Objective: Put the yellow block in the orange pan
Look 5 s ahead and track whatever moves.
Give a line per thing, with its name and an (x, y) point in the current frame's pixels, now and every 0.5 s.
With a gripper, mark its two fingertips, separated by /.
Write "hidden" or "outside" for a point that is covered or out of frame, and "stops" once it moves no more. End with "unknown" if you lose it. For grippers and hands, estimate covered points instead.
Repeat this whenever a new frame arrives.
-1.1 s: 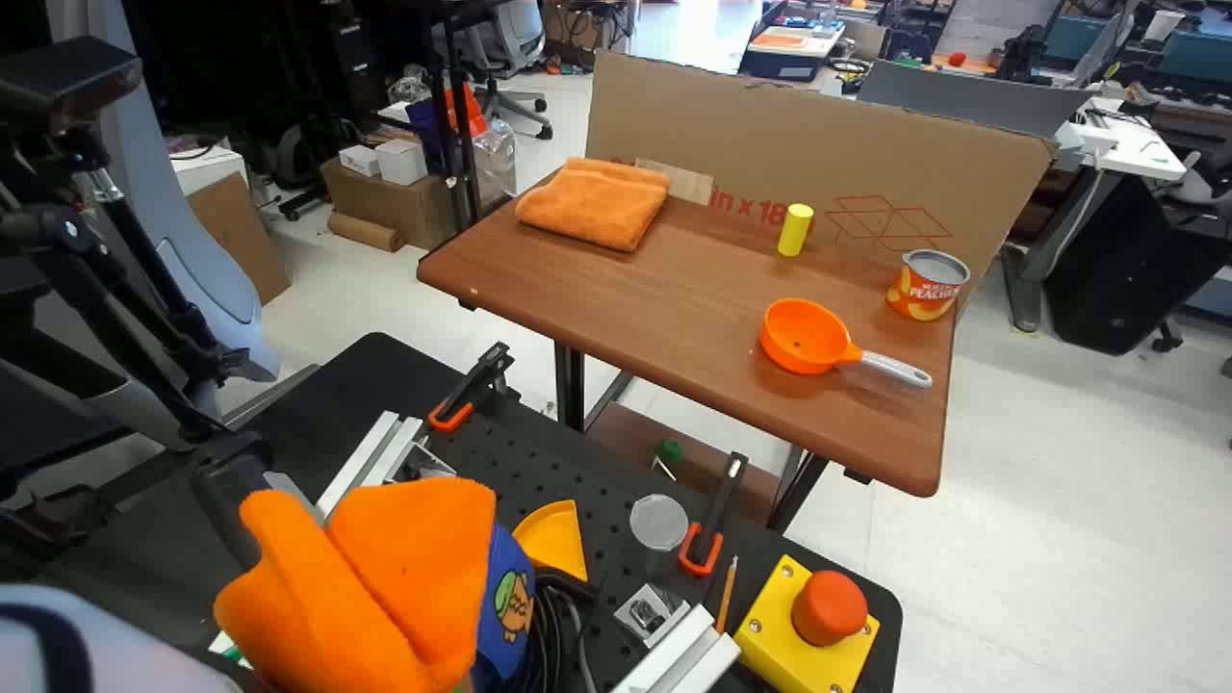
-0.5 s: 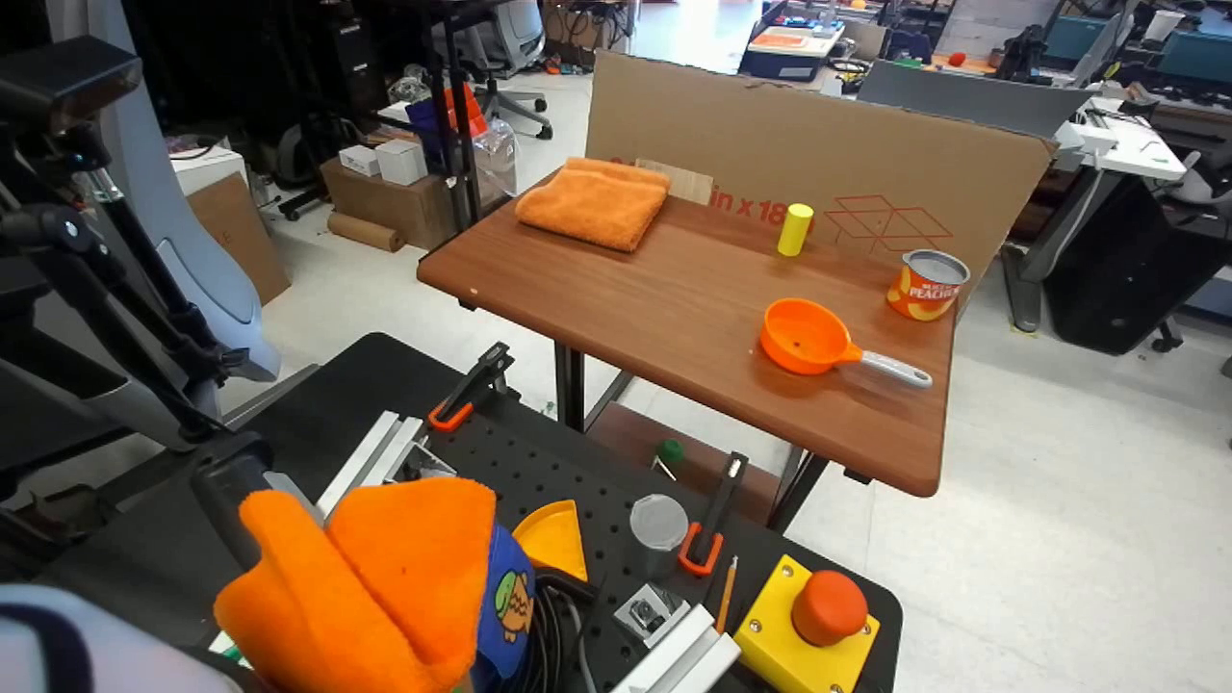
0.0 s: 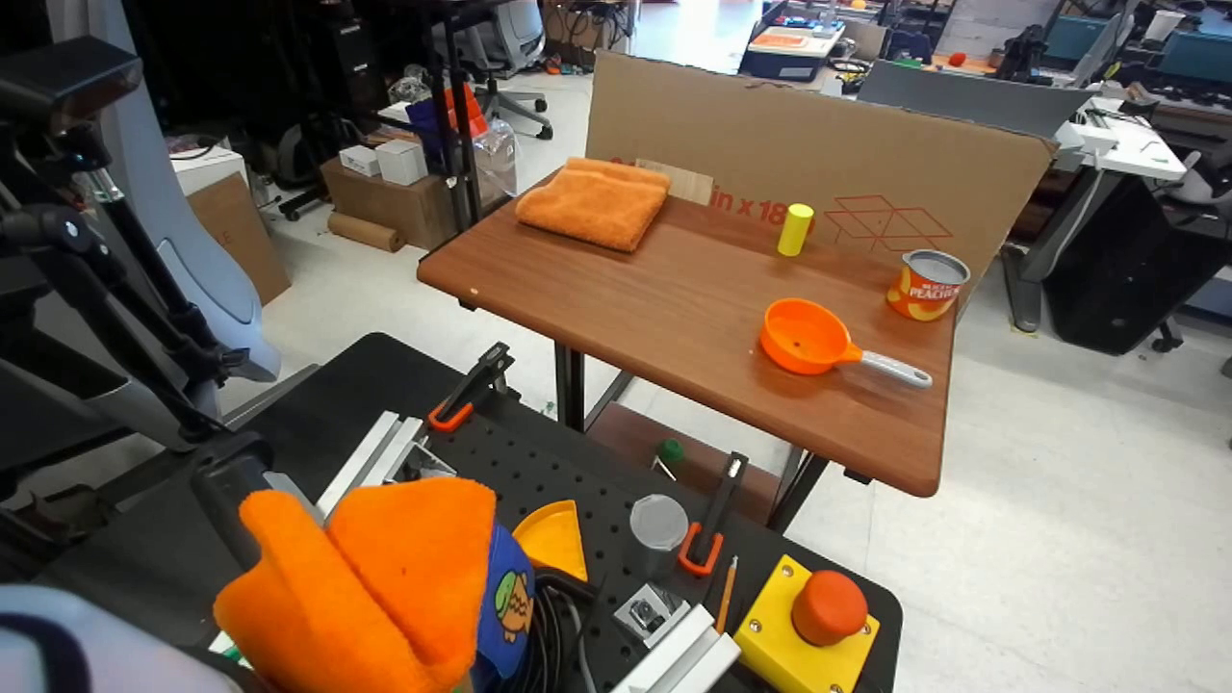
yellow cylindrical block: (795, 229) (795, 229) (795, 229) (795, 229) (795, 229) (794, 229) (790, 225) (781, 198) (794, 171) (808, 216) (809, 279)
gripper: outside (802, 3)/outside (851, 102)/(775, 91) (839, 183)/(772, 174) (831, 212)/(769, 203) (821, 218)/(764, 206) (807, 234)/(768, 223) (794, 216)/(772, 208) (811, 177)/(788, 166) (827, 227)/(800, 215) (825, 302)/(796, 284)

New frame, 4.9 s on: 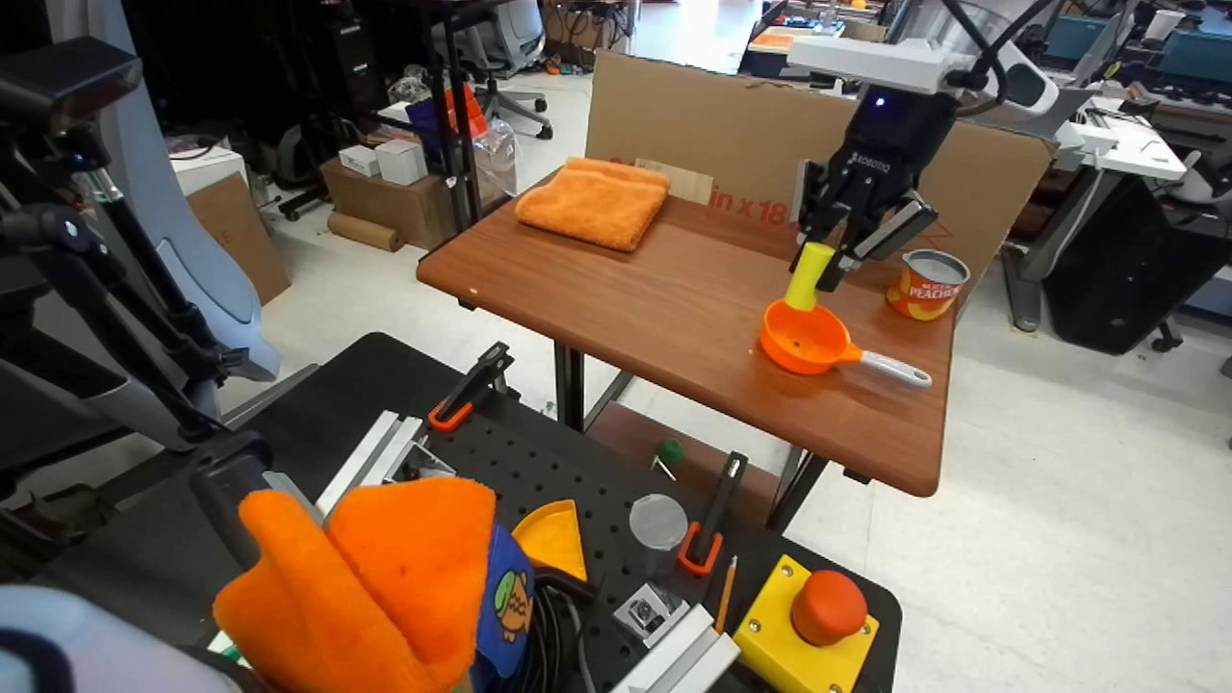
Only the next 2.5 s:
yellow cylindrical block: (808, 277) (812, 288) (812, 297) (794, 301) (776, 306) (766, 308)
gripper: (826, 293)/(797, 276) (834, 317)/(806, 297) (828, 313)/(802, 292) (806, 324)/(780, 304) (802, 336)/(765, 308) (802, 299)/(743, 258)

